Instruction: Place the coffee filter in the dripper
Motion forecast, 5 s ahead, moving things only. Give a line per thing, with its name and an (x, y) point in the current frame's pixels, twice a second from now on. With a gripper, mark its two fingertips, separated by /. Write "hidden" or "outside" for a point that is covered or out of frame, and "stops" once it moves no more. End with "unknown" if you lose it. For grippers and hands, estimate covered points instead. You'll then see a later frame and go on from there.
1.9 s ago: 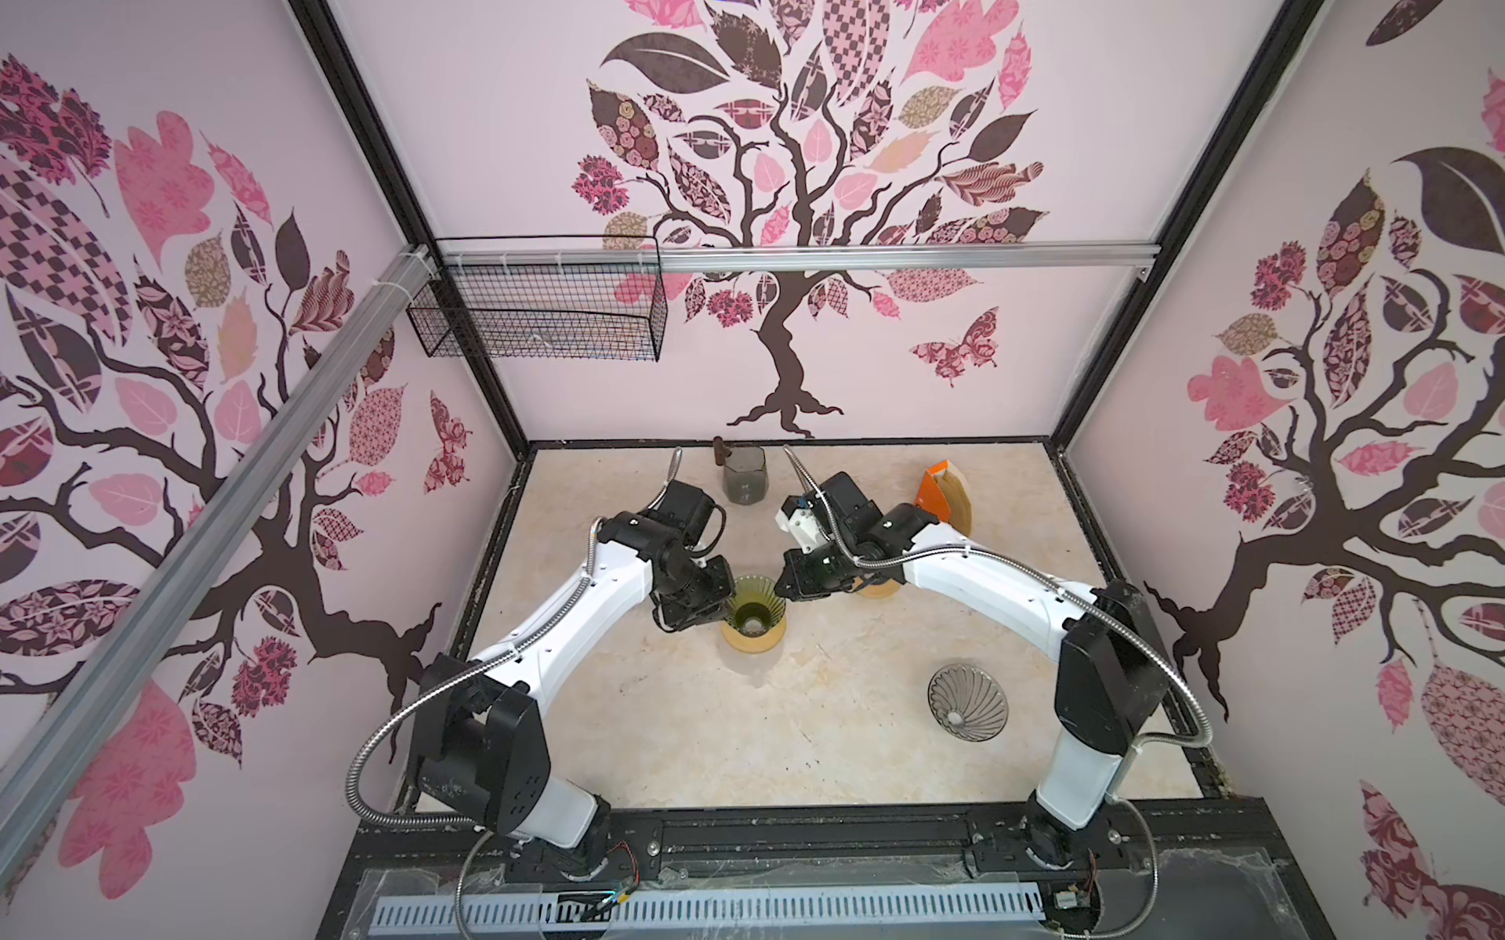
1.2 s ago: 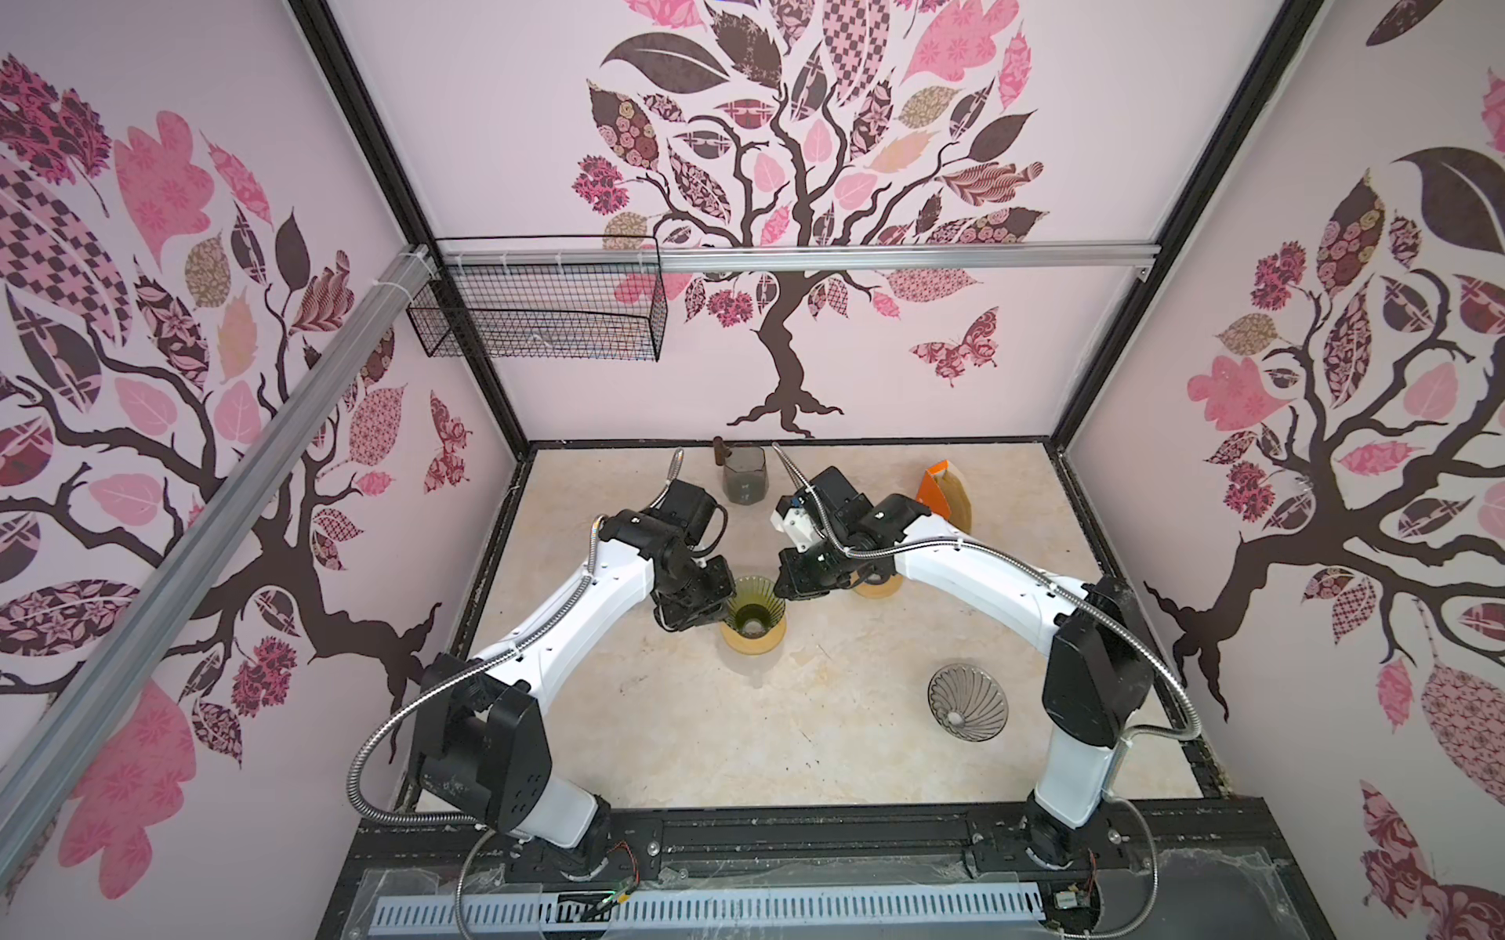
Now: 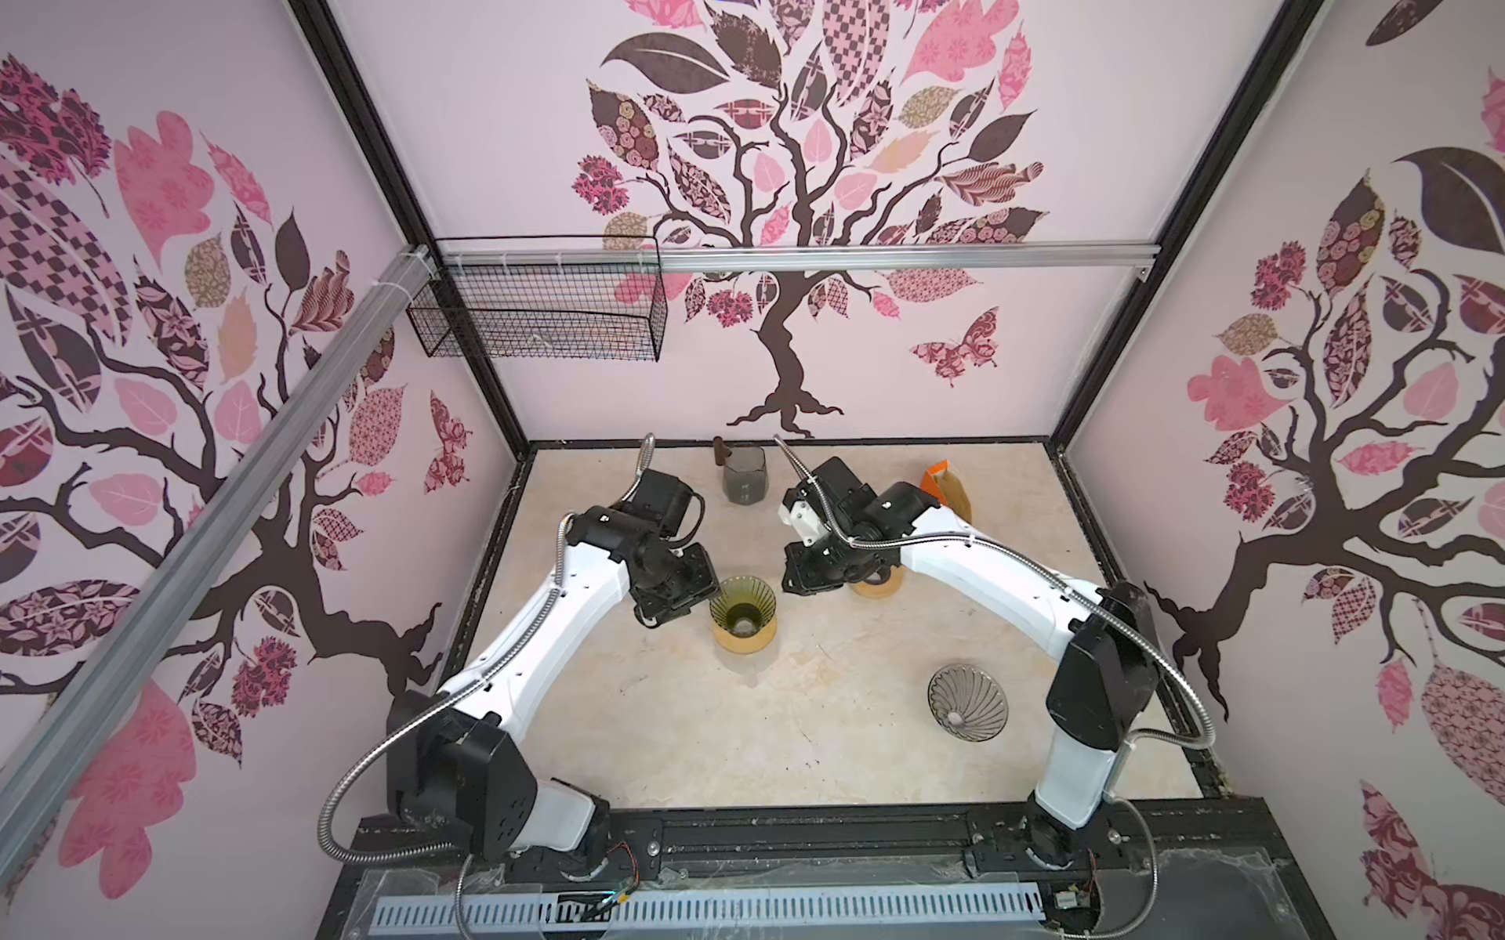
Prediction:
left gripper: (715, 578)/(712, 597) (703, 550)/(706, 564) (712, 550)/(712, 566) (719, 568)/(719, 584) stops
right gripper: (783, 578)/(788, 590) (821, 569)/(830, 585) (868, 505)/(877, 522) (896, 488)/(904, 501) (914, 475)/(921, 487) (904, 485)/(915, 497) (891, 492)/(905, 502) (908, 479)/(919, 489) (931, 466)/(944, 475) (930, 475)/(946, 485) (929, 484)/(948, 493)

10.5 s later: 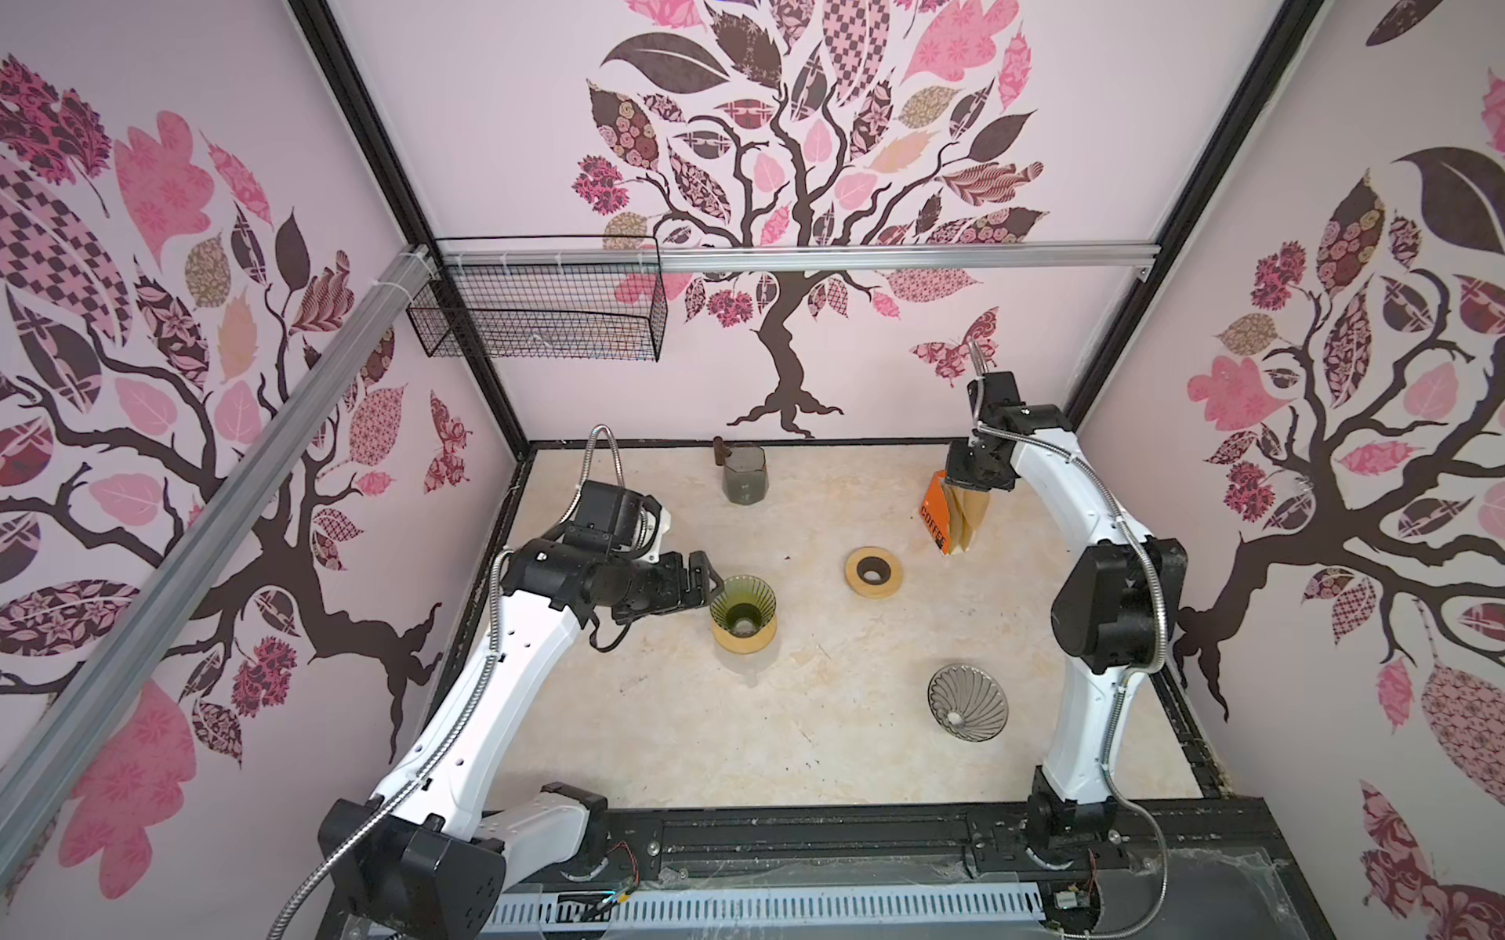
brown paper coffee filter: (971, 505) (975, 488) (939, 473) (905, 492) (866, 504) (830, 515) (803, 533) (790, 561) (778, 586) (765, 601) (757, 605)
left gripper: (722, 576)/(722, 590) (722, 571)/(722, 586) (722, 532)/(678, 583) (724, 489)/(693, 552) (732, 474)/(711, 543) (733, 482)/(714, 550) (726, 514)/(698, 576) (712, 561)/(683, 601) (698, 575)/(691, 592) stops
right gripper: (957, 484)/(967, 489) (959, 467)/(969, 474) (920, 457)/(929, 466) (888, 478)/(897, 487) (855, 496)/(864, 505) (827, 509)/(836, 519) (799, 529)/(808, 538) (768, 561)/(777, 570) (748, 585)/(759, 594) (732, 600)/(744, 609) (724, 605)/(736, 614)

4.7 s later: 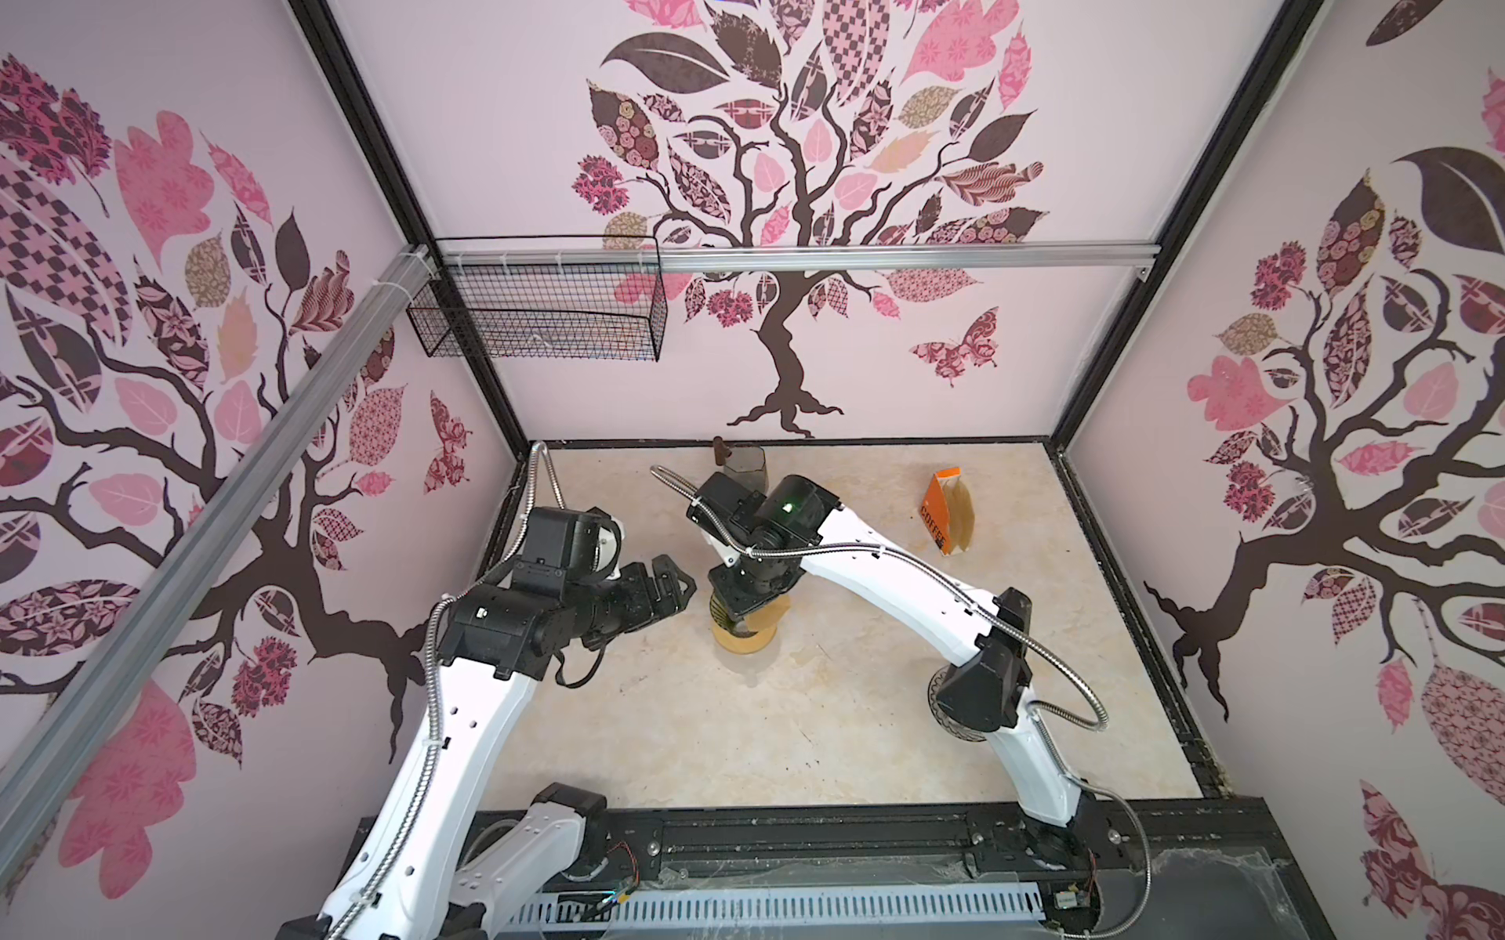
left gripper: (694, 583)/(687, 599) (689, 584)/(685, 600) (685, 585)/(683, 601) (683, 585)/(682, 602) (685, 585)/(684, 602) (688, 584)/(685, 601) (696, 575)/(694, 591) (711, 567)/(711, 582) (721, 574)/(721, 591) (720, 580)/(720, 597) (720, 591)/(720, 607)
right gripper: (727, 604)/(738, 613) (722, 606)/(734, 615) (718, 608)/(729, 617) (714, 608)/(727, 618) (713, 607)/(727, 616) (711, 591)/(726, 603) (724, 565)/(739, 581) (751, 566)/(765, 583) (757, 580)/(771, 597) stops

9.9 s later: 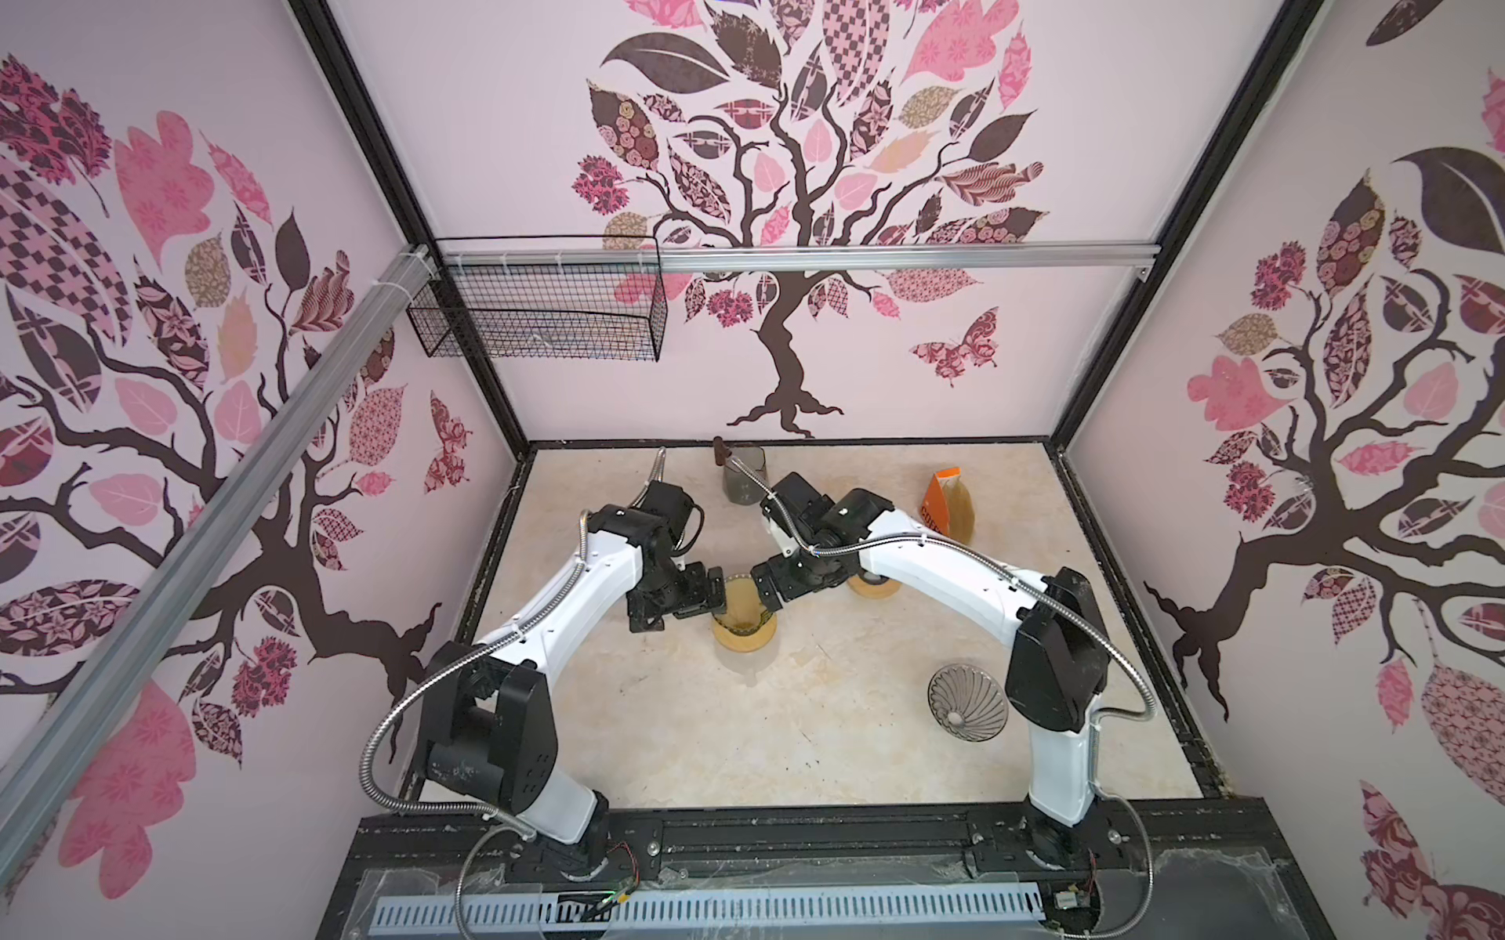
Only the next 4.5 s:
left gripper: (724, 595)/(724, 611) (722, 595)/(722, 611) (717, 589)/(718, 606) (717, 586)/(719, 603) (714, 581)/(716, 598) (710, 586)/(710, 603) (711, 589)/(711, 606) (717, 587)/(717, 604) (717, 573)/(720, 590) (717, 555)/(720, 569)
right gripper: (757, 595)/(771, 611) (760, 587)/(774, 602) (758, 588)/(771, 602) (759, 590)/(771, 604) (757, 590)/(771, 606) (756, 590)/(770, 607) (749, 591)/(763, 607) (741, 583)/(760, 597) (736, 573)/(757, 587) (778, 543)/(799, 559)

